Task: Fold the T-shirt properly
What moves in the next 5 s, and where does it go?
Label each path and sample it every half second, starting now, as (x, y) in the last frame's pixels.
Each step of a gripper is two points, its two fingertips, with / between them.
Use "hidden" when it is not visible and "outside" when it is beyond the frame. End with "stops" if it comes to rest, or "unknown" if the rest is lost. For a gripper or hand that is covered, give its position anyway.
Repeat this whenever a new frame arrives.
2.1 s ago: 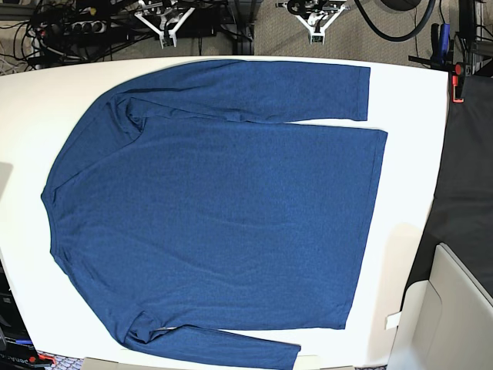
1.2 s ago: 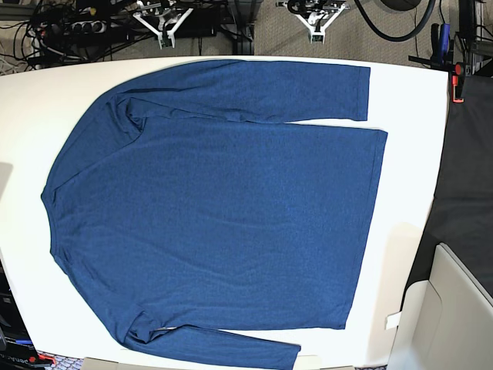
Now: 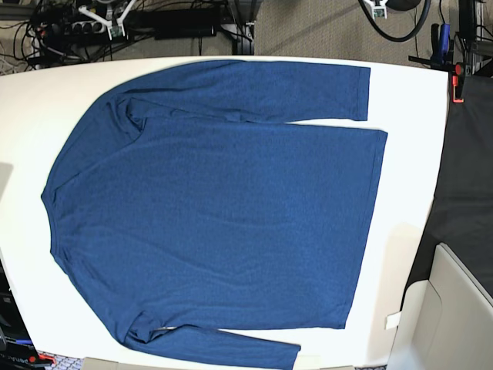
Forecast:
robot's left gripper: outside (398, 4)/(398, 4) (404, 45)/(403, 45) (365, 65)/(364, 65) (368, 88)/(346, 89) (380, 99)/(359, 101) (378, 84)/(359, 88) (347, 87)/(336, 88) (343, 87)/(342, 87) stops
robot's right gripper: (117, 12)/(116, 12) (94, 24)/(93, 24) (82, 37)/(81, 38) (82, 59)/(80, 59) (56, 76)/(53, 76) (59, 83)/(47, 83) (58, 87)/(46, 87) (58, 91)/(46, 91) (74, 107)/(63, 105) (99, 108)/(91, 102) (100, 116)/(90, 106)

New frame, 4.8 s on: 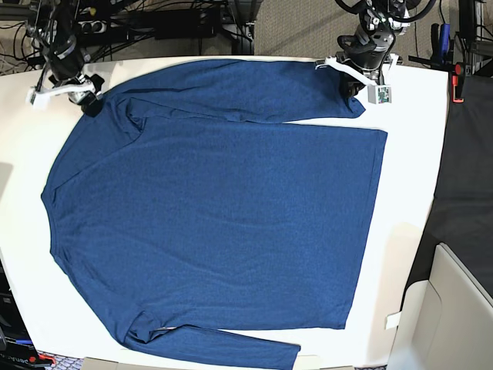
blue long-sleeved T-shirt: (215, 207) (215, 207) (215, 207) (204, 200) (202, 208) (197, 214) stops
robot's left gripper: (342, 87)/(341, 88) (342, 87)/(341, 88) (342, 87)/(341, 87) (341, 76)/(339, 76) (355, 103)/(354, 103) (356, 164)/(355, 164) (354, 172)/(353, 172) (369, 158)/(358, 160) (379, 132)/(366, 135) (369, 125)/(356, 130) (363, 126)/(350, 130)
robot's right gripper: (102, 111)/(91, 102) (100, 120)/(90, 111) (93, 122)/(91, 120) (71, 108)/(70, 107) (69, 108)/(68, 107) (72, 110)/(71, 109) (74, 109)/(74, 108) (68, 109)/(67, 108) stops

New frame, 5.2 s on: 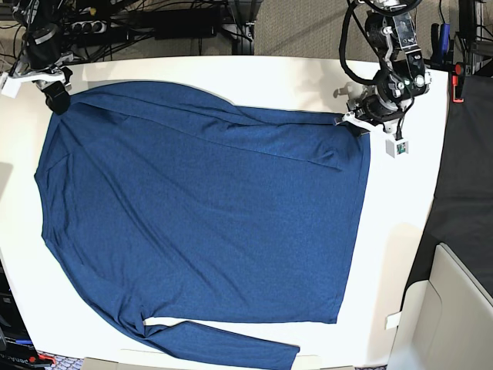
blue long-sleeved T-shirt: (196, 213) (196, 205) (198, 192) (199, 205) (199, 225) (199, 229) stops
robot's left gripper: (359, 126)/(353, 128) (360, 116)/(359, 117) (368, 88)/(368, 89) (372, 131)/(371, 131) (374, 179)/(373, 180) (364, 196)/(363, 196) (363, 202)/(362, 202) (359, 185)/(351, 188) (369, 167)/(353, 170) (351, 151)/(335, 155) (345, 148)/(331, 153)
robot's right gripper: (68, 110)/(67, 109) (55, 104)/(54, 103) (59, 85)/(58, 84) (39, 135)/(39, 134) (45, 166)/(45, 165) (58, 201)/(58, 200) (58, 202)/(57, 201) (62, 194)/(60, 183) (40, 171)/(39, 160) (5, 174)/outside (19, 161)/(12, 150)

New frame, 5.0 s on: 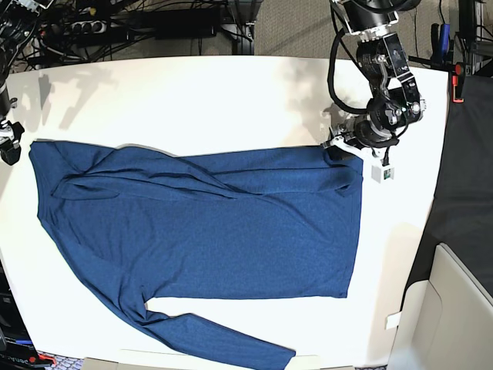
blue long-sleeved T-shirt: (198, 231) (198, 231) (199, 229) (200, 227) (197, 222) (190, 210) (183, 197) stops
robot's left gripper: (345, 148)/(331, 153) (335, 157)/(332, 158) (339, 144)/(339, 144) (341, 141)/(340, 142) (341, 141)/(340, 141) (348, 136)/(347, 137) (354, 118)/(354, 118) (365, 104)/(364, 104) (354, 120)/(351, 121) (363, 117)/(350, 122) (356, 116)/(343, 122)
robot's right gripper: (19, 161)/(12, 150) (21, 150)/(13, 140) (22, 140)/(13, 128) (42, 152)/(33, 137) (48, 163)/(44, 155) (34, 147)/(33, 145) (20, 115)/(19, 113) (18, 112)/(17, 109) (13, 109)/(9, 100) stops

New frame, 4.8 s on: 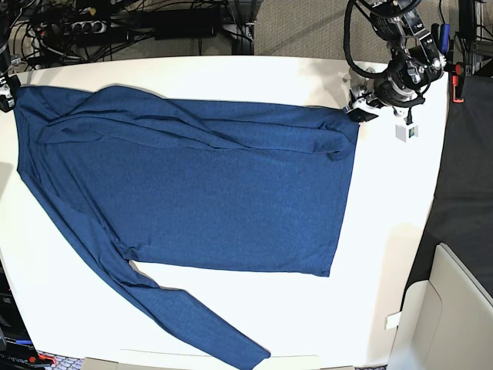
blue long-sleeved T-shirt: (181, 194) (181, 194) (181, 194) (185, 192) (197, 184) (202, 181) stops
robot's left gripper: (364, 111)/(351, 117) (351, 122)/(340, 129) (339, 128)/(334, 131) (350, 123)/(349, 123) (357, 92)/(357, 92) (367, 112)/(367, 112) (374, 100)/(369, 102) (390, 141)/(384, 144) (384, 213)/(375, 220) (362, 229)/(353, 235) (364, 234)/(355, 240)
robot's right gripper: (15, 108)/(11, 100) (14, 107)/(10, 98) (12, 105)/(8, 96) (12, 105)/(8, 96) (12, 106)/(8, 97) (11, 107)/(8, 98) (11, 109)/(7, 100) (2, 129)/outside (19, 195)/(13, 187) (50, 236)/(42, 228) (50, 238)/(42, 231)

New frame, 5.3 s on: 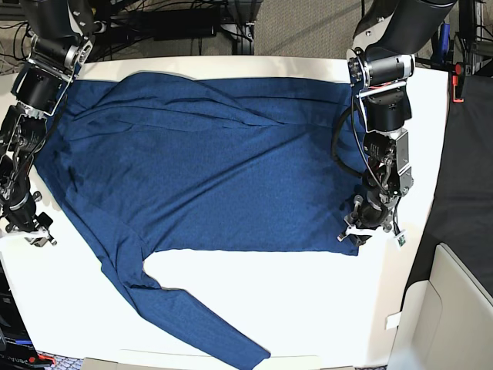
robot's left gripper: (360, 232)/(351, 239) (334, 232)/(333, 232) (350, 238)/(349, 239) (351, 231)/(350, 231) stops
robot's right gripper: (50, 241)/(41, 233) (49, 244)/(41, 236) (79, 254)/(70, 247) (89, 249)/(79, 243) (105, 242)/(93, 239) (97, 237)/(86, 234) (94, 236)/(81, 233) (97, 246)/(79, 243) (101, 243)/(80, 240) (104, 243)/(77, 239) (95, 227)/(69, 221)

